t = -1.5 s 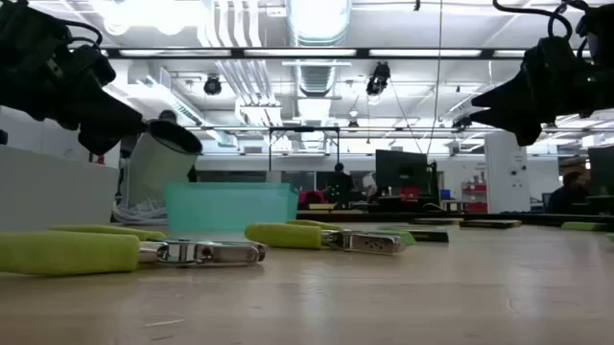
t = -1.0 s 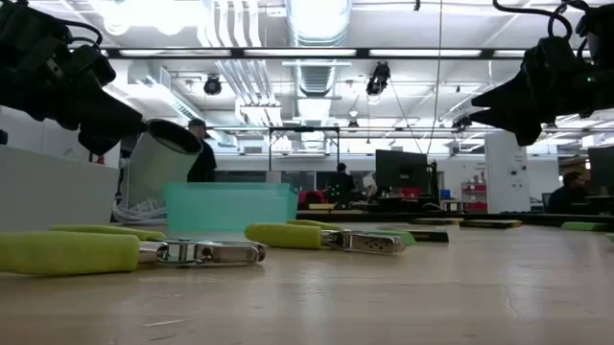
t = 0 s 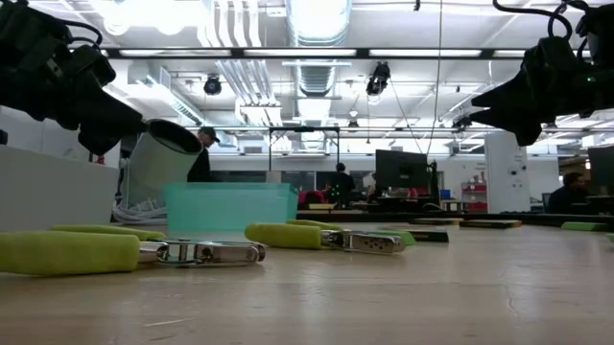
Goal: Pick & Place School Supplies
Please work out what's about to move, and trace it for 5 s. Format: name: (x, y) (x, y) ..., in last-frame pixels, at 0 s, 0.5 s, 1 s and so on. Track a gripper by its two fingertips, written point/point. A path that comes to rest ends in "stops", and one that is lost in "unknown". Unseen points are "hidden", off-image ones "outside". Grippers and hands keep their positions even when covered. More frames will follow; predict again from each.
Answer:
robot's left gripper: (145, 143)/(140, 134) (145, 143)/(140, 134) (145, 143)/(140, 134) (147, 141)/(142, 132) (155, 128)/(150, 119) (157, 78)/(151, 68) (159, 34)/(153, 24) (169, 20)/outside (168, 12)/outside outside (193, 3)/outside

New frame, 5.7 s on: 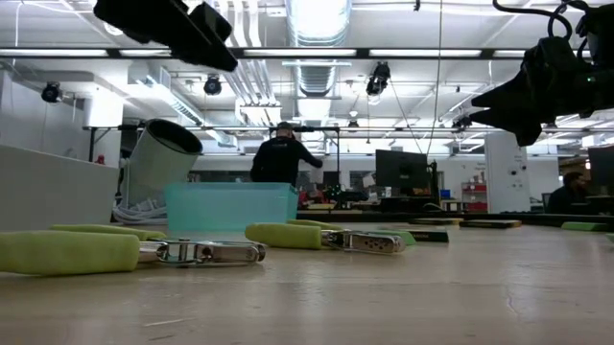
green-handled can opener: (321, 237) (321, 237) (321, 237) (321, 237) (321, 237) (321, 237) (318, 235) (317, 235) (328, 182) (342, 116) (314, 47)
robot's left gripper: (234, 68)/(208, 52) (265, 142)/(242, 134) (276, 207)/(256, 208) (282, 224)/(264, 229) (283, 235)/(270, 242) (276, 247)/(262, 255) (271, 251)/(265, 254) (271, 250)/(267, 252) (301, 220)/(299, 221) (309, 118)/(308, 115) (290, 29)/(289, 25)

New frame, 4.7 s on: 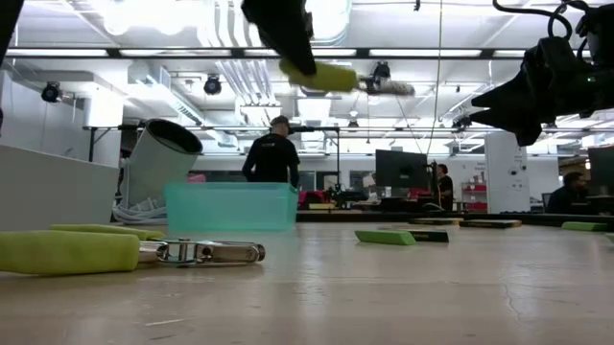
green-handled can opener: (343, 80) (295, 25) (235, 61) (238, 100) (241, 133) (262, 163) (261, 175) (250, 182) (236, 195) (230, 206) (230, 207)
robot's left gripper: (308, 73)/(307, 69) (265, 29)/(265, 27) (216, 64)/(216, 62) (228, 102)/(231, 101) (234, 135)/(238, 134) (248, 162)/(249, 162) (237, 175)/(237, 176) (224, 173)/(222, 173) (217, 193)/(215, 193) (210, 204)/(208, 204) (211, 204)/(208, 204)

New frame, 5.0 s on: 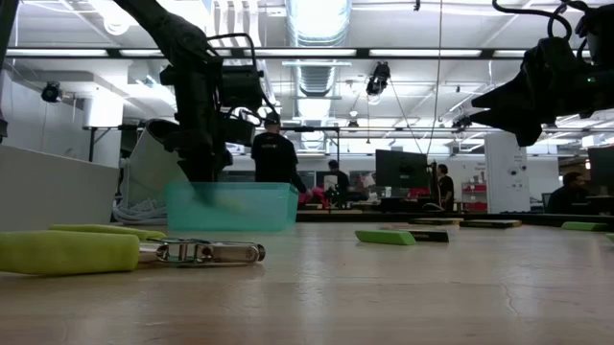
green-handled can opener: (230, 207) (229, 217) (228, 222) stops
robot's left gripper: (211, 204)/(208, 204) (211, 206)/(207, 205) (217, 199)/(213, 198) (221, 179)/(217, 177) (238, 139)/(237, 136) (244, 112)/(247, 106) (243, 95)/(246, 86) (234, 70)/(232, 58) (199, 64)/(191, 49) (171, 83)/(159, 66) (171, 106)/(157, 92)

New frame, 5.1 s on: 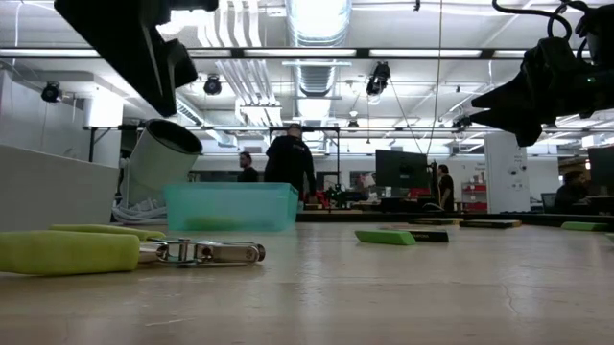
green-handled can opener: (123, 249) (123, 249) (123, 249) (123, 249) (123, 249) (123, 249) (123, 249) (117, 241) (115, 231) (123, 217) (158, 173)
robot's left gripper: (168, 115)/(155, 101) (152, 156)/(136, 142) (109, 204)/(89, 194) (98, 213)/(74, 201) (95, 232)/(70, 224) (92, 256)/(68, 251) (91, 257)/(66, 253) (87, 258)/(72, 255) (87, 256)/(76, 255) (96, 241)/(87, 238) (140, 190)/(133, 188)

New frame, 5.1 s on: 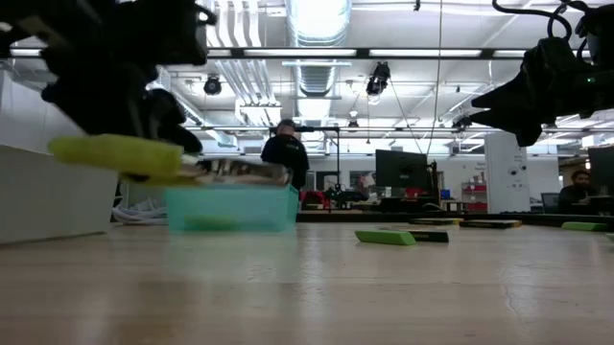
green-handled can opener: (167, 163) (207, 126) (247, 90) (256, 102) (254, 124) (245, 138) (244, 152) (245, 164) (248, 173) stops
robot's left gripper: (152, 175)/(146, 173) (197, 110)/(194, 108) (226, 89)/(226, 87) (230, 112)/(231, 111) (225, 126)/(227, 125) (217, 143)/(221, 143) (219, 150)/(221, 151) (221, 166)/(221, 166) (231, 170)/(231, 170) (232, 178)/(232, 178) (229, 172)/(229, 172)

